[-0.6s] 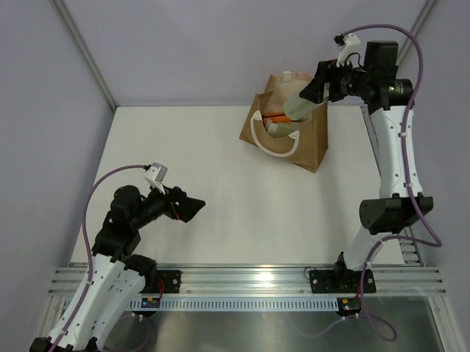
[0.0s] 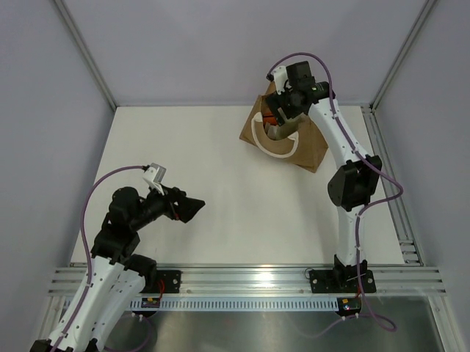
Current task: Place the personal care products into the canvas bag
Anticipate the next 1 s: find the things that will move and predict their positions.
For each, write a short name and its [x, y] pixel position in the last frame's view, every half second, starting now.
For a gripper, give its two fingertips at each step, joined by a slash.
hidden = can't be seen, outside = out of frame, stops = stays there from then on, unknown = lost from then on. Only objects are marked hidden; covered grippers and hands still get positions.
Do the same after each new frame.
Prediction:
pale green bottle with white cap: [288, 126] [281, 138] [279, 138]
robot's right gripper: [278, 121]/[297, 108] [286, 103]/[309, 90] [284, 126]/[300, 115]

